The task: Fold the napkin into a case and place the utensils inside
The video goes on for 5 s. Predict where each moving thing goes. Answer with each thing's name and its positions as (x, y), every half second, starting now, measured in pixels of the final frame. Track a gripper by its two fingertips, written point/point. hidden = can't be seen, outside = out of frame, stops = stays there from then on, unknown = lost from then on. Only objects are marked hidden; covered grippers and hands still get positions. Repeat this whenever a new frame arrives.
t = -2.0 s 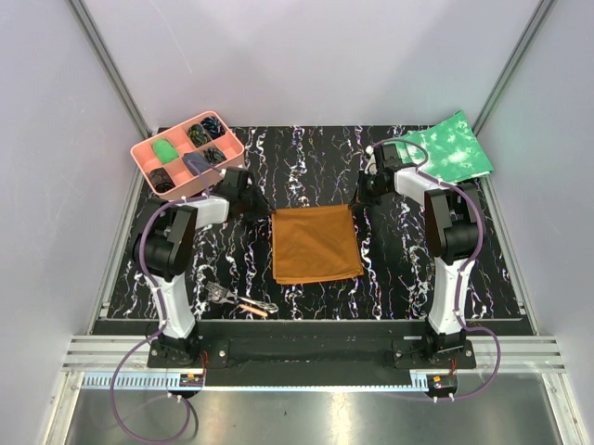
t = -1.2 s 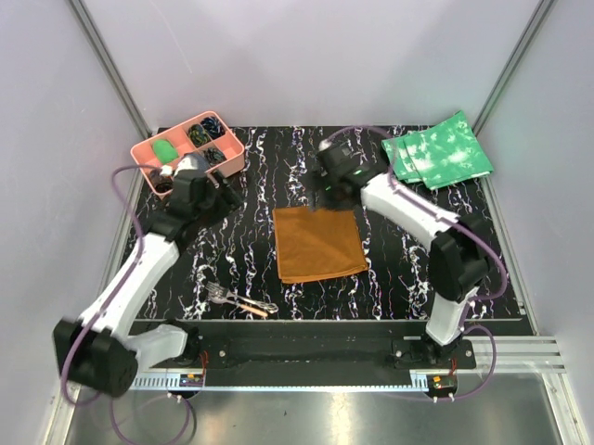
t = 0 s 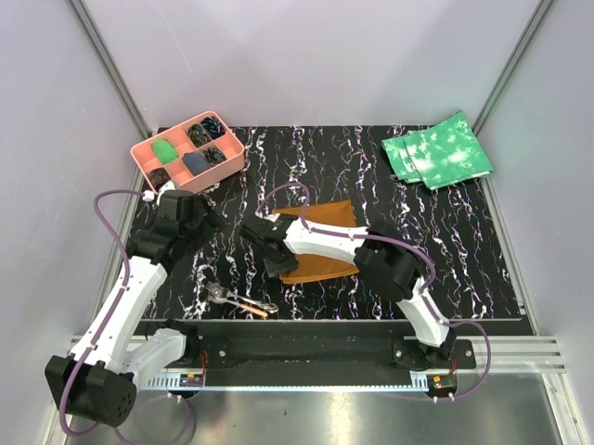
orange-brown cloth napkin: (318, 243) (318, 243) (317, 247) (316, 247) (317, 248) (317, 248) (315, 250) (310, 254) stops
robot's left gripper: (205, 238)/(226, 221) (205, 238)/(226, 221) (243, 242)/(260, 226) (263, 242)/(279, 227) (267, 236)/(279, 223) (270, 234)/(280, 223) (268, 229)/(271, 227) (263, 228)/(263, 228) (262, 226)/(262, 226) (262, 230)/(262, 230) (263, 233)/(263, 233)
robot's right gripper: (276, 276)/(287, 273) (284, 274)/(284, 274) (287, 277)/(287, 277) (288, 271)/(288, 271) (290, 270)/(290, 270) (290, 261)/(290, 261) (292, 267)/(292, 267) (290, 281)/(290, 281) (274, 283)/(282, 283) (266, 287)/(282, 284) (269, 291)/(285, 284)

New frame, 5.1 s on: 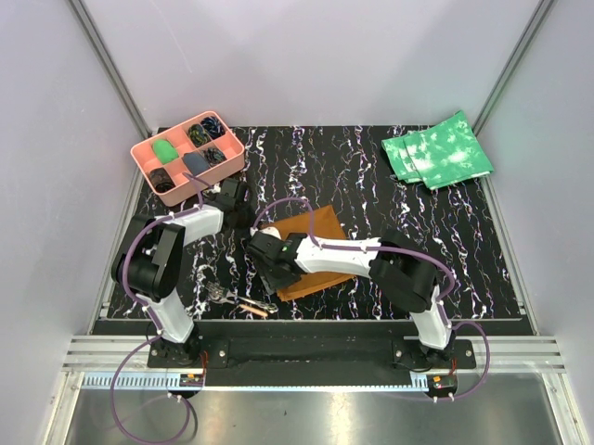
orange-brown cloth napkin: (308, 253) (309, 253) (310, 256) (311, 259) (312, 262) (313, 264) (316, 265) (319, 266) (322, 265) (328, 263) (330, 262)
robot's left gripper: (264, 233)/(264, 233) (264, 233)/(264, 233) (264, 236)/(264, 236) (266, 228)/(266, 228) (264, 229)/(264, 229) (276, 230)/(276, 230) (285, 232)/(285, 232) (292, 234)/(292, 234) (299, 234)/(299, 234) (302, 229)/(302, 229) (303, 229)/(303, 229)
robot's right gripper: (271, 291)/(286, 285) (284, 286)/(285, 285) (284, 287)/(284, 287) (285, 287)/(285, 287) (287, 285)/(287, 285) (298, 290)/(298, 290) (307, 293)/(307, 293) (311, 295)/(311, 295) (314, 296)/(315, 296) (320, 293)/(334, 296) (325, 286)/(342, 286)

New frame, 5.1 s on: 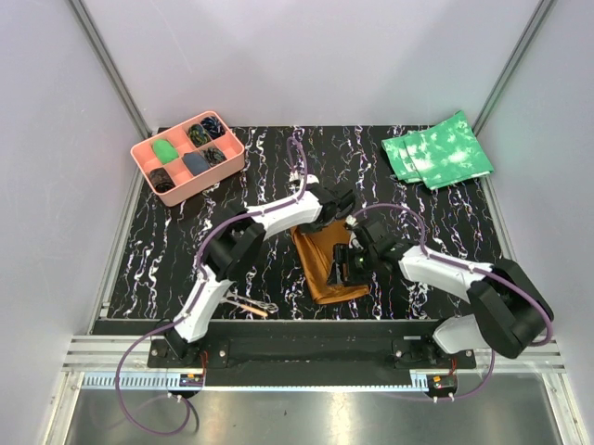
orange-brown cloth napkin: (330, 262) (332, 265) (335, 268) (338, 270) (340, 272) (340, 272) (341, 272) stops
robot's left gripper: (303, 230)/(303, 230) (307, 230)/(308, 230) (313, 230)/(313, 230) (305, 231)/(320, 228) (291, 225)/(309, 224) (314, 255)/(314, 255) (321, 261)/(321, 261) (294, 232)/(294, 232) (298, 235)/(298, 235) (306, 236)/(306, 236) (315, 236)/(315, 236)
robot's right gripper: (326, 284)/(344, 284) (324, 269)/(340, 270) (319, 269)/(328, 269) (325, 277)/(325, 277) (328, 280)/(328, 280) (327, 280)/(329, 281) (327, 274)/(329, 275) (330, 278)/(330, 278) (330, 277)/(330, 277) (327, 274)/(331, 276) (326, 274)/(335, 277)

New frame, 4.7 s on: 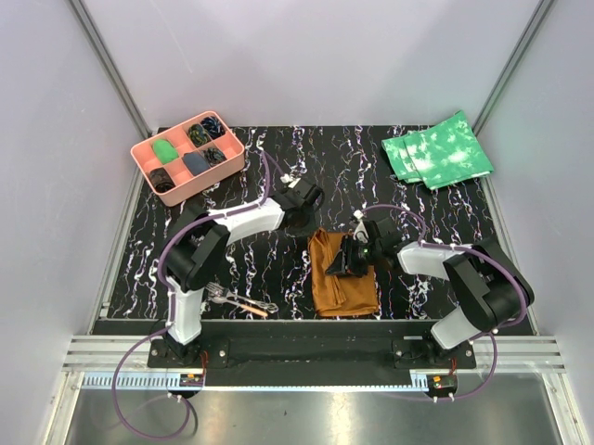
orange-brown cloth napkin: (343, 273) (349, 272) (351, 272) (352, 273) (352, 273) (352, 274) (354, 275) (356, 277) stops
robot's left gripper: (311, 235)/(311, 235) (318, 238)/(318, 238) (321, 235)/(321, 235) (322, 235)/(322, 235) (322, 235)/(322, 235) (323, 236)/(324, 236) (319, 234)/(332, 232) (323, 235)/(335, 235) (328, 236)/(334, 235) (332, 241)/(335, 241) (336, 241)/(338, 240)
robot's right gripper: (326, 273)/(332, 276) (330, 267)/(342, 272) (327, 230)/(341, 236) (327, 232)/(339, 236) (326, 231)/(336, 235) (328, 233)/(328, 233) (331, 238)/(331, 238) (338, 242)/(338, 242) (343, 241)/(343, 241) (343, 242)/(346, 244) (349, 255)/(359, 260)

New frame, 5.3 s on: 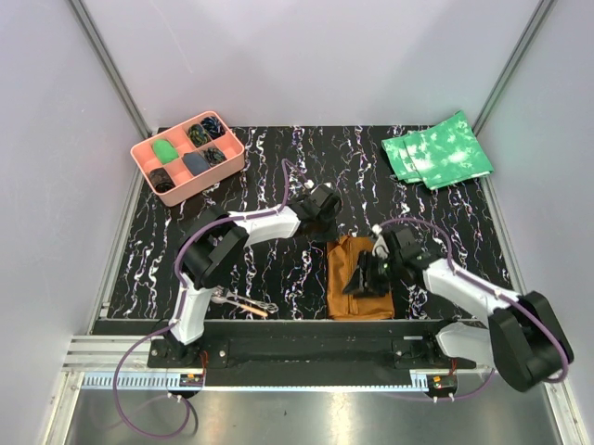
orange-brown cloth napkin: (359, 278) (359, 278) (359, 278) (359, 278) (359, 278) (361, 278) (361, 278) (359, 273) (355, 261) stops
robot's left gripper: (336, 240)/(338, 240) (337, 240)/(338, 240) (337, 241)/(338, 240) (337, 241)/(338, 240) (337, 241)/(338, 240) (337, 241)/(338, 240) (337, 241)/(339, 241) (335, 240)/(337, 239) (325, 226)/(326, 225) stops
robot's right gripper: (343, 292)/(353, 296) (348, 310)/(352, 312) (348, 307)/(353, 310) (345, 306)/(350, 308) (342, 310)/(345, 312) (349, 312)/(349, 312) (350, 314)/(350, 314) (351, 313)/(351, 313) (348, 294)/(348, 294) (345, 286)/(353, 289) (332, 253)/(338, 254)

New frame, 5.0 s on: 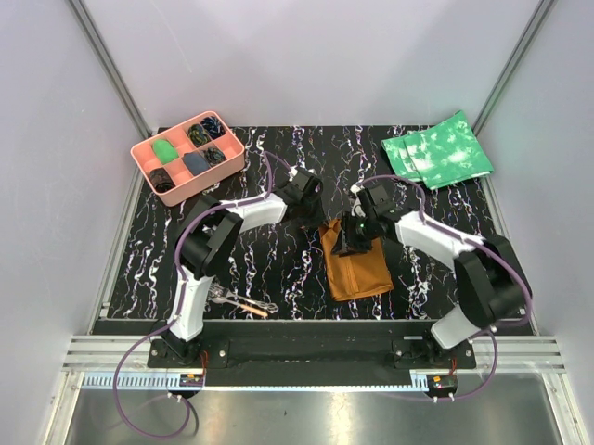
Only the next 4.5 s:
robot's left gripper: (327, 225)/(327, 225) (327, 225)/(328, 225) (327, 225)/(328, 225) (327, 225)/(328, 225) (327, 225)/(327, 225) (327, 225)/(327, 225) (325, 228)/(329, 227) (332, 229)/(336, 228) (326, 225)/(340, 223) (341, 231)/(358, 237)
robot's right gripper: (332, 253)/(338, 254) (322, 244)/(322, 244) (326, 269)/(326, 269) (333, 289)/(334, 289) (338, 294)/(338, 294) (338, 290)/(338, 291) (338, 273)/(338, 273) (339, 274)/(340, 275) (374, 235)/(387, 247) (372, 255)/(379, 262)

